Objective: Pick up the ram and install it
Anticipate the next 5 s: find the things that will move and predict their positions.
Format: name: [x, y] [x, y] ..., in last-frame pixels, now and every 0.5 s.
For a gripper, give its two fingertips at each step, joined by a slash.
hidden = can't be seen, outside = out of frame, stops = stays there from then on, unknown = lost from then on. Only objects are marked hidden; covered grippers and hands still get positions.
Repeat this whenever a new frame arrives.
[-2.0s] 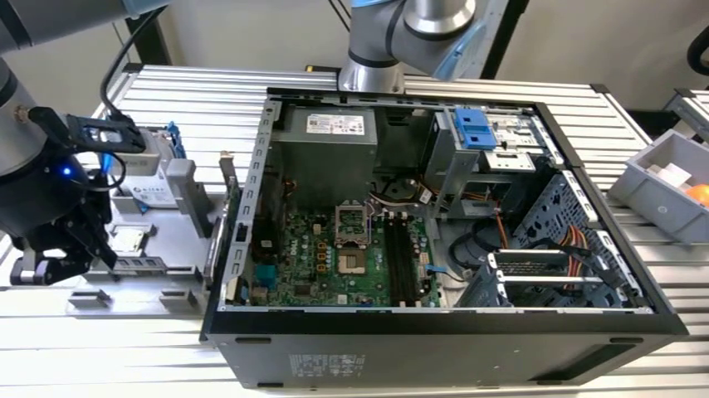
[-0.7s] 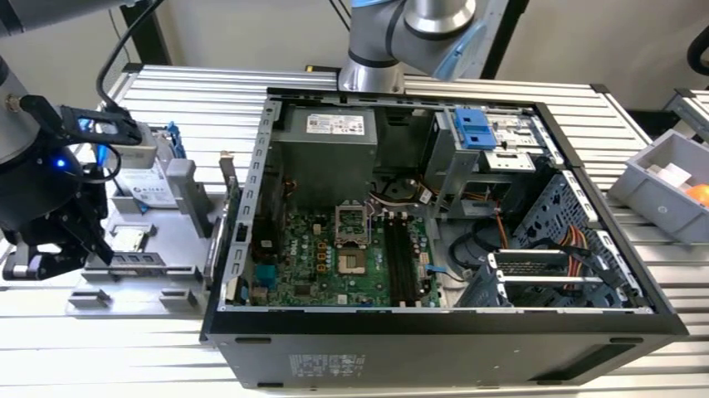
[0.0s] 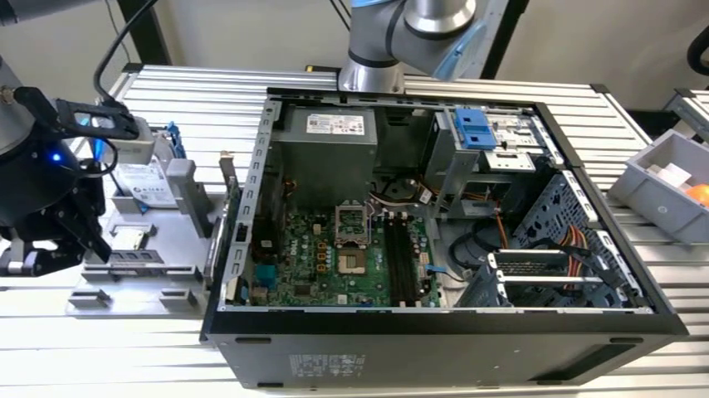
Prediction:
RAM stick: [116, 256] [116, 255] [114, 253] [113, 252] [111, 249] [110, 247] [107, 244] [104, 241] [102, 239] [99, 236] [96, 234]
gripper: [99, 259]/[99, 259] [97, 257]/[97, 257] [96, 255]/[96, 255] [94, 253]/[94, 253] [92, 251]/[92, 251] [89, 249]/[89, 249] [87, 246]/[87, 246] [85, 244]/[85, 244] [82, 241]/[82, 241] [80, 239]/[80, 239] [78, 237]/[78, 237]

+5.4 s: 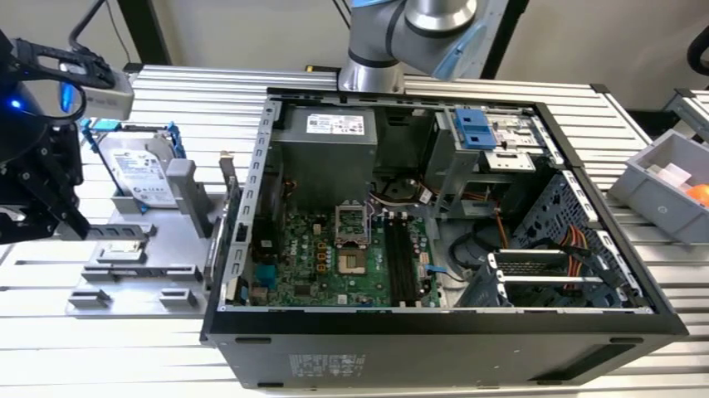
RAM stick: [94, 232] [92, 230] [90, 228] [88, 226] [86, 224] [83, 221] [80, 218] [76, 215] [72, 212] [68, 210] [66, 208]
gripper: [76, 235]/[76, 235] [74, 232]/[74, 232] [71, 230]/[71, 230] [69, 228]/[69, 228] [67, 225]/[67, 225] [65, 223]/[65, 223] [62, 220]/[62, 220] [60, 218]/[60, 218] [57, 215]/[57, 215] [55, 213]/[55, 213] [52, 210]/[52, 210]

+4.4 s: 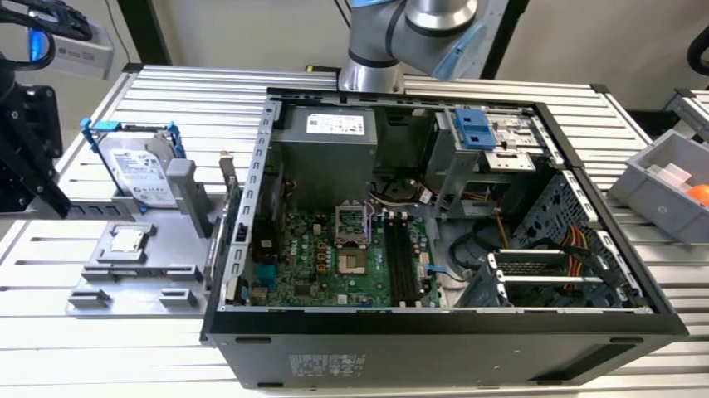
gripper: [55, 213]/[55, 213] [53, 210]/[53, 210] [51, 208]/[51, 208] [49, 207]/[49, 207] [49, 207]/[49, 207] [49, 207]/[49, 207] [53, 207]/[53, 207] [59, 207]/[59, 207] [63, 207]/[63, 207] [68, 207]/[68, 207] [72, 207]/[72, 207]

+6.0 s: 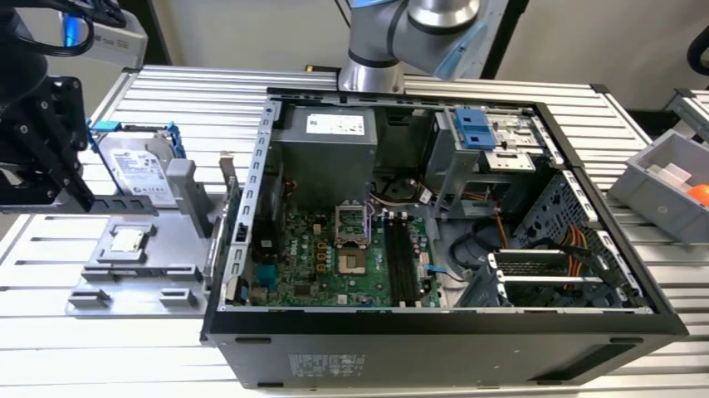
RAM stick: [84, 205] [90, 205] [97, 205] [106, 205] [115, 205] [124, 205] [133, 205] [142, 205] [151, 205] [159, 205] [167, 205]
gripper: [80, 207]/[80, 207] [87, 207]/[87, 207] [95, 207]/[95, 207] [104, 207]/[104, 207] [114, 207]/[114, 207] [123, 207]/[123, 207] [132, 207]/[132, 207] [144, 207]/[144, 207] [153, 207]/[153, 207] [162, 207]/[162, 207] [170, 208]/[170, 208]

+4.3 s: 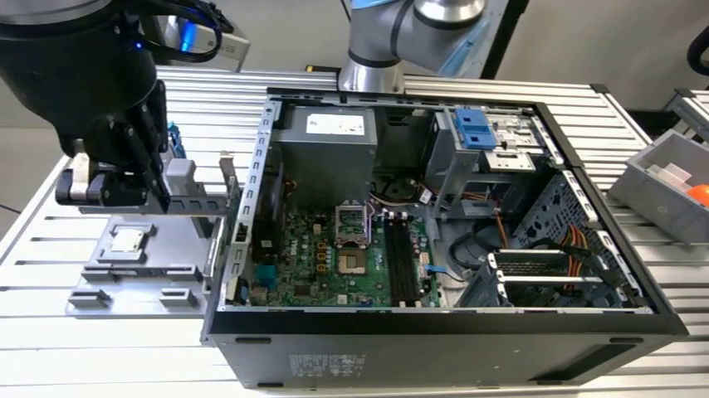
RAM stick: [156, 205] [164, 205] [171, 205] [179, 205] [187, 205] [194, 206] [201, 205] [207, 205] [213, 205] [219, 205] [225, 205]
gripper: [158, 207]/[158, 207] [167, 207]/[167, 207] [175, 208]/[175, 208] [185, 208]/[185, 208] [195, 208]/[195, 208] [204, 208]/[204, 208] [212, 208]/[212, 208] [217, 208]/[217, 208] [224, 208]/[224, 208] [231, 208]/[231, 208] [237, 208]/[237, 208]

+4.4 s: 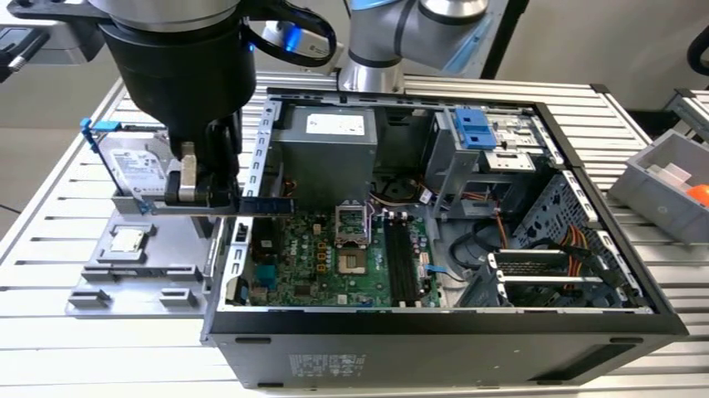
RAM stick: [218, 205] [224, 205] [229, 205] [235, 205] [240, 205] [245, 205] [250, 205] [255, 204] [262, 204] [268, 203] [275, 203]
gripper: [230, 208]/[230, 208] [236, 208]/[236, 208] [242, 208]/[242, 208] [246, 208]/[246, 208] [250, 208]/[250, 208] [255, 207]/[255, 207] [261, 207]/[261, 207] [266, 207]/[266, 207] [271, 207]/[271, 207] [278, 206]/[278, 206] [284, 206]/[284, 206]

